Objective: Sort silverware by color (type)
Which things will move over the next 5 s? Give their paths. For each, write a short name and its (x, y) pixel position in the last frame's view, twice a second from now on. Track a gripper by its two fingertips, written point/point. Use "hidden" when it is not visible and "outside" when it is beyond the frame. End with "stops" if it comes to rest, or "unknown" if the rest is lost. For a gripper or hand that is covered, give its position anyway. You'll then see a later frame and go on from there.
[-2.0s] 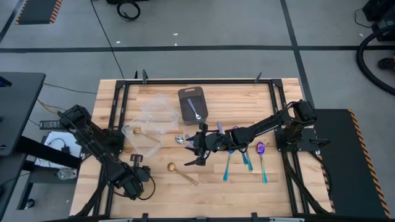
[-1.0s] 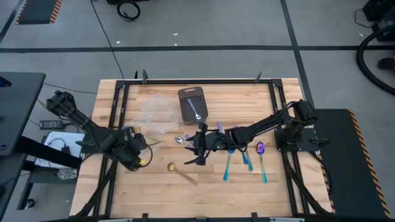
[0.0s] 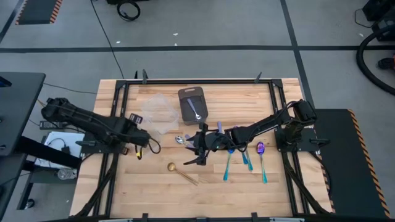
robot's left gripper: (133, 133)/(133, 134) (128, 128)/(127, 128) (133, 131)/(133, 132) (136, 131)/(136, 134) (155, 129)/(153, 136) (168, 145)/(166, 151) (169, 151)/(168, 157) (173, 155)/(172, 161) (183, 150)/(182, 155) (187, 142)/(185, 147) (187, 143)/(185, 148)
robot's right gripper: (186, 148)/(187, 140) (186, 147)/(187, 140) (186, 148)/(186, 141) (186, 148)/(186, 141) (186, 148)/(187, 141) (187, 149)/(188, 142) (187, 149)/(188, 141) (194, 144)/(195, 137) (197, 141)/(198, 134) (201, 138)/(203, 131) (201, 138)/(203, 131)

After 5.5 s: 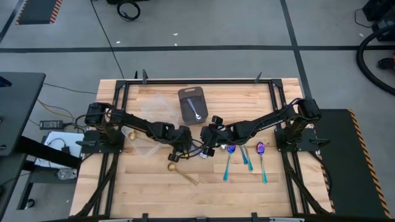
silver spoon with lavender handle: (186, 146) (182, 151) (179, 151) (173, 147) (177, 152) (198, 176) stops
robot's left gripper: (184, 150)/(184, 151) (177, 154)/(176, 155) (177, 153)/(177, 154) (174, 146)/(174, 148) (169, 143)/(169, 143) (168, 140)/(168, 140) (170, 143)/(170, 146) (170, 148)/(169, 152) (169, 148)/(168, 152) (167, 150)/(167, 154) (158, 167)/(158, 171)
robot's right gripper: (201, 138)/(203, 132) (200, 138)/(202, 131) (200, 135)/(202, 128) (200, 135)/(202, 128) (200, 135)/(202, 129) (200, 141)/(202, 134) (200, 148)/(202, 140) (220, 149)/(221, 141) (223, 152)/(223, 145) (223, 150)/(223, 143) (226, 148)/(226, 147)

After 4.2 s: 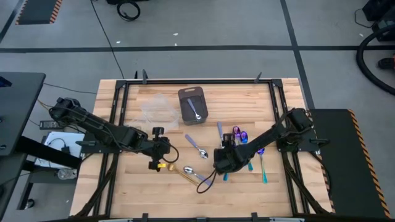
silver spoon with lavender handle: (221, 135) (222, 134) (223, 132) (223, 129) (220, 121) (215, 113) (198, 105) (190, 106) (189, 108) stops
robot's left gripper: (169, 148)/(168, 152) (162, 159)/(161, 163) (160, 167)/(159, 171) (163, 167)/(162, 171) stops
robot's right gripper: (223, 151)/(223, 144) (224, 150)/(224, 145) (226, 146)/(226, 145) (227, 139)/(227, 139) (225, 133)/(225, 132) (220, 126)/(220, 125) (203, 117)/(203, 116) (194, 115)/(194, 115) (196, 117)/(196, 115) stops

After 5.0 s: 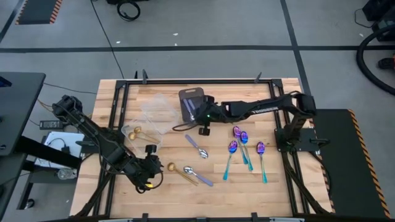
robot's right gripper: (195, 118)/(196, 113) (195, 133)/(196, 127) (203, 146)/(204, 140) (217, 149)/(218, 143) (224, 149)/(225, 141) (235, 150)/(236, 143) (244, 149)/(246, 143) (241, 149)/(244, 145) (237, 147)/(239, 142) (235, 145)/(237, 141) (232, 146)/(234, 143)

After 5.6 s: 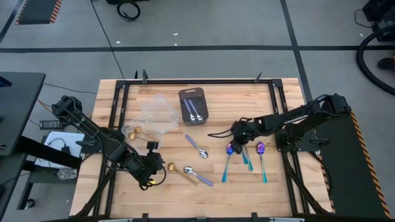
iridescent spoon: (228, 161) (217, 153) (207, 146) (202, 141) (200, 139) (199, 137) (199, 136) (198, 134) (197, 135) (197, 136) (195, 138)
robot's left gripper: (165, 163)/(164, 167) (165, 163)/(165, 167) (167, 156)/(168, 160) (169, 146)/(171, 155) (171, 141)/(174, 149) (173, 139)/(176, 147) (176, 134)/(181, 145) (183, 133)/(188, 144) (191, 134)/(194, 144) (193, 142)/(193, 142) (192, 142)/(192, 142)
robot's right gripper: (231, 142)/(231, 142) (220, 135)/(221, 134) (214, 129)/(214, 129) (212, 126)/(212, 126) (211, 126)/(211, 125) (211, 123)/(211, 123) (211, 123)/(211, 123) (211, 120)/(211, 120) (210, 121)/(210, 121) (210, 125)/(210, 125) (210, 130)/(210, 124)

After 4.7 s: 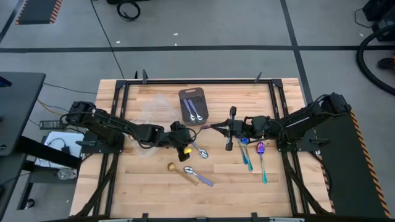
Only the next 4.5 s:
iridescent spoon: (196, 136) (195, 139) (181, 135) (170, 135) (163, 137) (162, 129) (163, 123) (164, 119) (165, 115) (164, 115)
robot's left gripper: (193, 142)/(193, 142) (191, 142)/(191, 142) (175, 137)/(175, 137) (161, 134)/(161, 134) (152, 130)/(152, 130) (149, 121)/(149, 121) (156, 119)/(156, 119) (156, 112)/(156, 112) (157, 108)/(157, 108) (154, 110)/(154, 110)
robot's right gripper: (210, 125)/(210, 124) (210, 134)/(211, 125) (211, 140)/(212, 130) (201, 148)/(201, 139) (188, 159)/(188, 150) stops

